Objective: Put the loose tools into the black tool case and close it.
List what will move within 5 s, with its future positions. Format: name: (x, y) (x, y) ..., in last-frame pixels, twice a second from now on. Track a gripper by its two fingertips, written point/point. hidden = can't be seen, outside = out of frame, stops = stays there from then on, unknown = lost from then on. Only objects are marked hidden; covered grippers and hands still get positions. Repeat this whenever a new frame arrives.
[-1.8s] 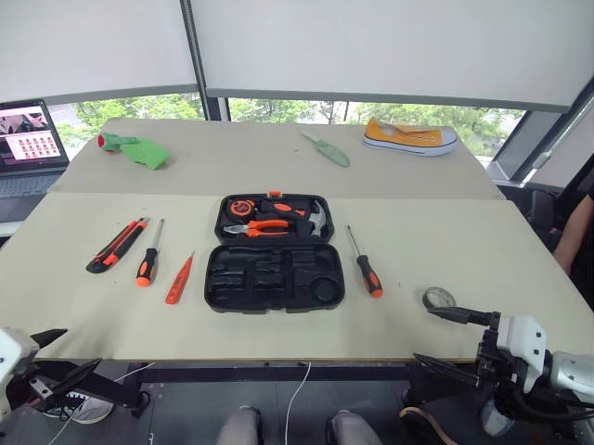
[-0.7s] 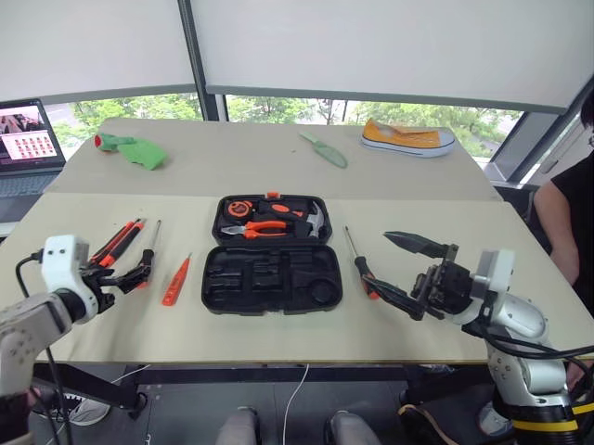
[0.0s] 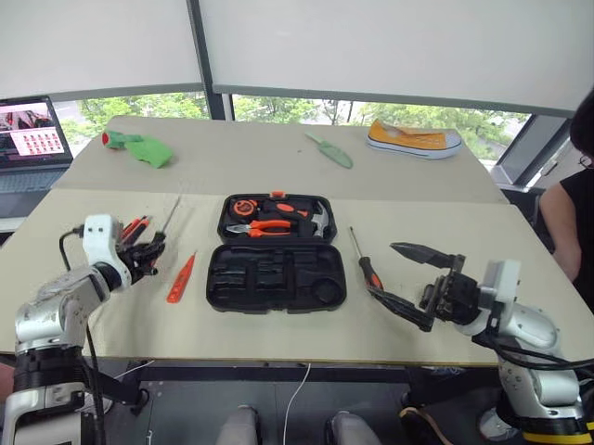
black and orange screwdriver: (160, 237) (258, 246) (266, 253) (266, 254) (266, 255) (265, 256) stops
black and orange screwdriver: (366, 264) (366, 264) (366, 264) (366, 264) (366, 264) (366, 264) (366, 264) (374, 255) (318, 246) (284, 254) (291, 264)
left gripper: (156, 244)/(165, 246) (252, 243)/(253, 248) (260, 249)/(260, 256) (264, 249)/(264, 254) (265, 243)/(266, 247) (228, 261)/(234, 288) (217, 278)/(225, 320) (221, 276)/(235, 318) (200, 272)/(222, 307) (187, 271)/(213, 304) (188, 271)/(213, 304)
right gripper: (390, 245)/(367, 287) (402, 229)/(381, 271) (399, 238)/(378, 281) (395, 244)/(374, 282) (409, 247)/(384, 281) (444, 284)/(411, 305) (422, 286)/(392, 302) (391, 264)/(375, 274) (334, 248)/(330, 256) (303, 249)/(301, 259) (310, 255)/(309, 271)

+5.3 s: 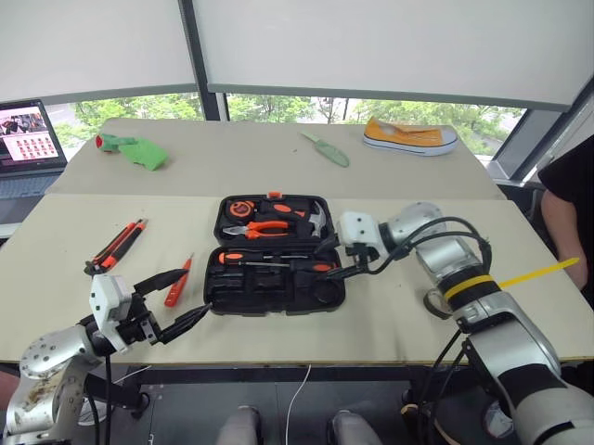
orange voltage tester pen: (178, 282) (173, 285) (173, 285) (173, 285) (173, 285) (171, 279) (215, 274) (252, 275) stops
left gripper: (188, 270)/(213, 303) (187, 264)/(211, 298) (164, 270)/(192, 299) (32, 345)/(75, 342) (153, 290)/(187, 294) (164, 286)/(175, 286) (205, 272)/(210, 281) (239, 263)/(239, 280) (236, 252)/(237, 275) (234, 240)/(236, 271) (192, 254)/(206, 276)
right gripper: (315, 251)/(316, 277) (283, 261)/(283, 265) (284, 259)/(284, 263) (371, 252)/(363, 289) (355, 232)/(350, 280) (355, 238)/(352, 287) (370, 245)/(366, 293) (377, 250)/(372, 297) (376, 251)/(370, 298) (374, 252)/(368, 299) (372, 249)/(364, 294)

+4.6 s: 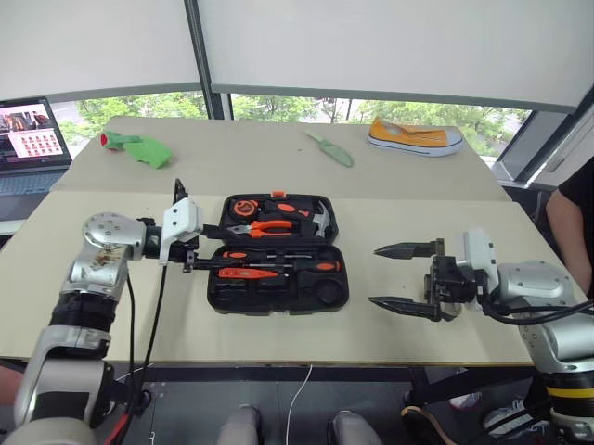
orange and black utility knife: (116, 248) (112, 249) (109, 251) (116, 247) (124, 242) (121, 241) (157, 244) (215, 270) (262, 292) (262, 295) (264, 296)
left gripper: (240, 235)/(244, 262) (179, 259)/(197, 279) (118, 282)/(150, 296) (61, 302)/(103, 306) (59, 285)/(96, 282) (114, 241)/(135, 241) (153, 244)/(166, 249) (207, 269)/(214, 280) (251, 288)/(252, 304) (257, 280)/(257, 291) (265, 282)/(266, 287)
right gripper: (374, 252)/(368, 299) (372, 248)/(362, 293) (369, 244)/(356, 288) (364, 238)/(348, 281) (357, 227)/(339, 271) (361, 226)/(342, 271) (370, 240)/(354, 286) (374, 250)/(362, 298) (377, 258)/(368, 306) stops

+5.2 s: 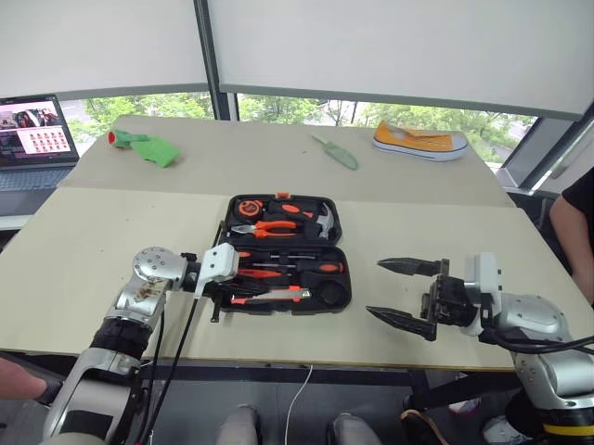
roll of black tape: (445, 309) (445, 309) (444, 308) (438, 304) (441, 303) (443, 301) (442, 301) (441, 300) (435, 299) (361, 290) (330, 290)
left gripper: (268, 286)/(269, 291) (268, 282)/(268, 293) (252, 267)/(252, 304) (244, 286)/(247, 333) (255, 293)/(261, 341) (266, 299)/(276, 350) (264, 299)/(274, 351) (266, 300)/(275, 352) (267, 301)/(277, 352) (255, 292)/(268, 338) (248, 288)/(264, 333)
right gripper: (377, 262)/(366, 308) (404, 273)/(387, 313) (480, 300)/(454, 337) (496, 326)/(475, 361) (456, 323)/(444, 342) (417, 320)/(413, 323) (432, 311)/(427, 319) (433, 304)/(427, 316) (430, 299)/(424, 307) (357, 293)/(351, 301) (329, 294)/(324, 302)

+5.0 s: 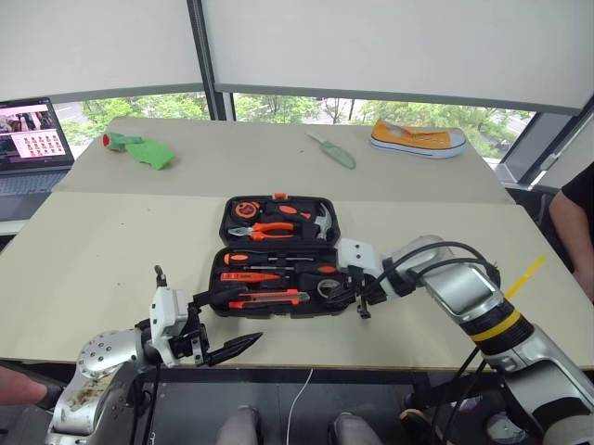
black and orange screwdriver: (265, 261) (265, 261) (265, 261) (270, 264) (275, 273) (275, 274) (274, 273) (274, 273) (275, 270) (274, 269) hidden
black and orange screwdriver: (293, 270) (293, 270) (293, 270) (299, 275) (304, 286) (305, 288) (304, 287) (303, 286) (305, 281) (304, 280) hidden
orange voltage tester pen: (251, 278) (251, 278) (251, 278) (256, 283) (260, 294) (260, 295) (259, 294) (258, 293) (260, 288) (261, 289) hidden
orange and black utility knife: (264, 299) (264, 299) (260, 300) (266, 306) (270, 318) (270, 320) (269, 318) (269, 318) (272, 311) (273, 311) hidden
roll of black tape: (330, 290) (329, 296) (326, 296) (333, 303) (340, 318) (341, 320) (341, 318) (341, 318) (343, 309) (343, 307) hidden
black tool case: (278, 259) (278, 259) (278, 259) (283, 263) (288, 274) (289, 275) (287, 273) (287, 273) (289, 266) (289, 257) (289, 286)
left gripper: (248, 288)/(264, 333) (208, 270)/(228, 305) (188, 245)/(194, 253) (220, 248)/(222, 252) (231, 261)/(232, 266) (234, 253)/(235, 258) (237, 240)/(237, 245) (240, 235)/(240, 240) (239, 234)/(239, 239) (225, 232)/(227, 237) (186, 256)/(206, 274)
right gripper: (329, 294)/(324, 302) (342, 261)/(346, 292) (342, 244)/(342, 251) (340, 250)/(339, 254) (345, 266)/(345, 270) (345, 257)/(345, 262) (342, 242)/(342, 247) (340, 240)/(341, 244) (342, 237)/(342, 242) (352, 234)/(351, 239) (374, 257)/(368, 284)

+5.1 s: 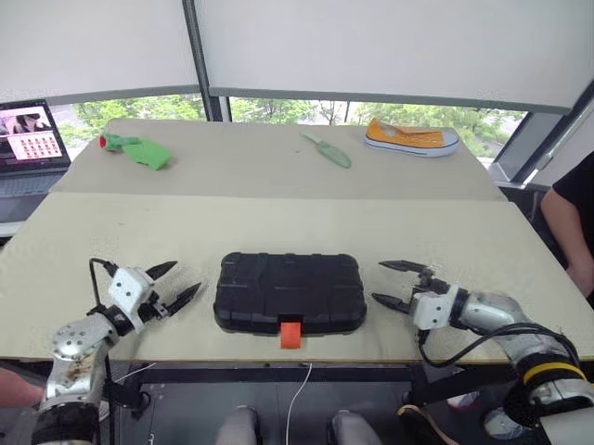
black tool case: (290, 294) (290, 294) (287, 278) (286, 266) (285, 268) (284, 270) stops
left gripper: (177, 261)/(201, 283) (226, 226)/(226, 230) (228, 248)/(229, 251) (239, 254)/(241, 257) (297, 261)/(298, 264) (295, 262)/(296, 265) stops
right gripper: (379, 262)/(371, 295) (367, 332)/(366, 335) (336, 304)/(335, 307) (334, 280)/(333, 283) (324, 291)/(324, 294) (311, 297)/(311, 300) (309, 296)/(309, 299) (307, 298)/(307, 301) (304, 299)/(304, 302) (304, 297)/(304, 300) (305, 295)/(305, 298)

